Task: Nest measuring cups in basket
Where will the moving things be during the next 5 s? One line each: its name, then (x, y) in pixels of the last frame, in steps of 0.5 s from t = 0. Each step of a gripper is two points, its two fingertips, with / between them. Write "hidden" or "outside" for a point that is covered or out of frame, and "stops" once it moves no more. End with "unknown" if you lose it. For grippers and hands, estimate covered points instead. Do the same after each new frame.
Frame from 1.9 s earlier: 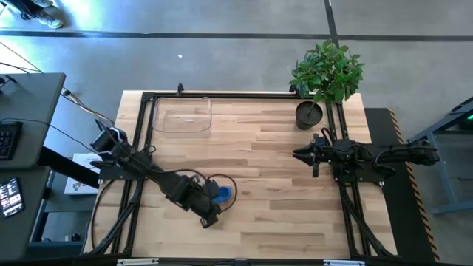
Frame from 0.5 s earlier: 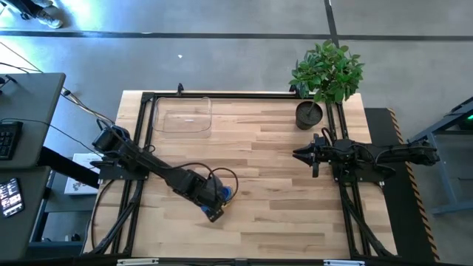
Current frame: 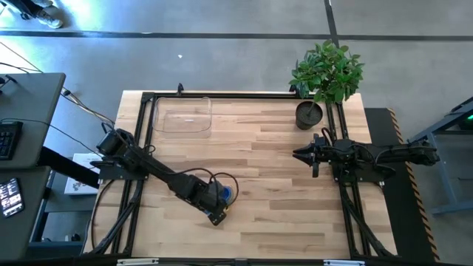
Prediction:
stack of colorful measuring cups: (220, 198) (220, 197) (220, 196) (220, 195) (221, 192) (223, 189) (225, 180) (219, 160) (203, 134) (189, 112) (186, 103)
robot's left gripper: (210, 203)/(219, 213) (208, 202)/(218, 212) (209, 198)/(218, 207) (211, 200)/(216, 205) (212, 200)/(215, 205) (214, 202)/(215, 203) (218, 200)/(219, 201) (221, 175)/(222, 176) (212, 146)/(213, 146) (201, 123)/(202, 122) (199, 115)/(200, 115)

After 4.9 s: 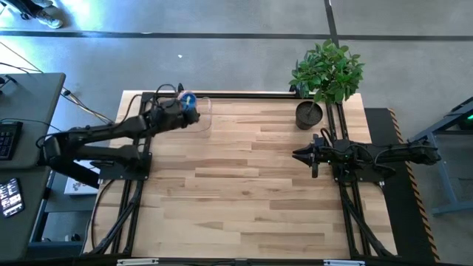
stack of colorful measuring cups: (186, 103) (189, 106) (192, 111) (194, 112) (194, 112) (193, 114) (192, 115) (192, 112) (192, 109) stops
robot's left gripper: (198, 115)/(200, 115) (196, 120)/(197, 120) (194, 127)/(195, 128) (196, 128)/(196, 129) (193, 123)/(194, 123) (185, 121)/(186, 122) (184, 125)/(184, 126) (182, 127)/(182, 128) (184, 116)/(184, 118) stops

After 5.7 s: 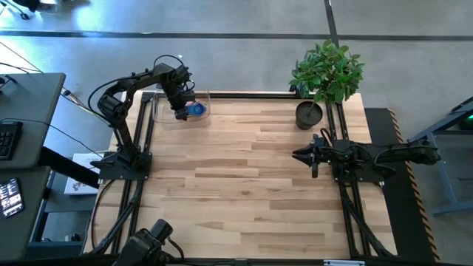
robot's left gripper: (185, 119)/(185, 120) (185, 119)/(186, 121) (187, 117)/(188, 119) (190, 117)/(191, 118) (188, 115)/(191, 116) (191, 115)/(193, 114) (188, 118)/(190, 117) (184, 118)/(188, 116) stops

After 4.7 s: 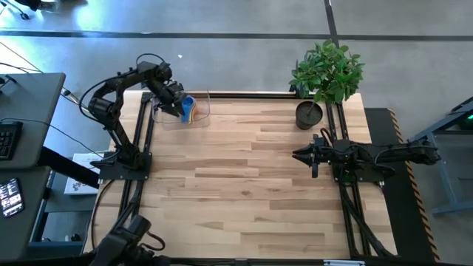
robot's left gripper: (179, 117)/(184, 116) (176, 116)/(182, 115) (168, 111)/(175, 111) (171, 114)/(178, 113) (171, 115)/(179, 114) (174, 117)/(181, 116) (176, 118)/(183, 117) (192, 100)/(199, 99) (216, 88)/(222, 90) (217, 101)/(223, 103) (211, 107)/(217, 109)

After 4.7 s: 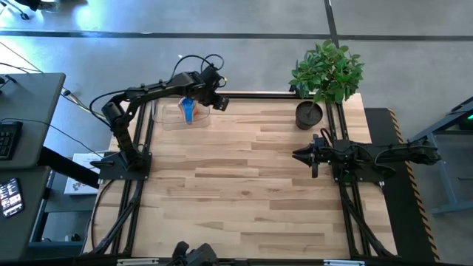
robot's left gripper: (214, 104)/(221, 106) (208, 109)/(214, 111) (217, 110)/(222, 113) (220, 126)/(220, 134) (200, 139)/(199, 146) (192, 141)/(192, 149) stops

